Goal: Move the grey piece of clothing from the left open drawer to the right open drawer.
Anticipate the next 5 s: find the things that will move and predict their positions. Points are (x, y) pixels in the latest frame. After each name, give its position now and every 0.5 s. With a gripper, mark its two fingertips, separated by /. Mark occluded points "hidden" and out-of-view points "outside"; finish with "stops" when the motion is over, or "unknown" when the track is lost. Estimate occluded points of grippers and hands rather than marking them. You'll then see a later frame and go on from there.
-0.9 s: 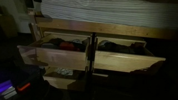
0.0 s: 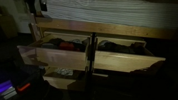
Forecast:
black robot gripper: (33, 13)/(44, 11) (32, 25)/(45, 25) (28, 29)/(41, 29) (28, 32)/(41, 32) (32, 36)/(44, 34) (36, 41)/(47, 39) (39, 40)/(49, 38) (37, 42)/(47, 41) (40, 46)/(49, 45) (44, 49)/(52, 48) (48, 49)/(50, 48)

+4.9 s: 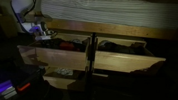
grey piece of clothing: (49, 49) (50, 47) (53, 42) (61, 34) (68, 23) (89, 15) (112, 16) (112, 25) (107, 37) (105, 44) (105, 47)
black robot gripper: (47, 49)/(50, 49) (50, 46)/(52, 45) (56, 34)/(58, 34) (60, 25)/(62, 25) (66, 11)/(67, 11) outside outside outside outside (106, 37)/(108, 36) (104, 38)/(107, 39)

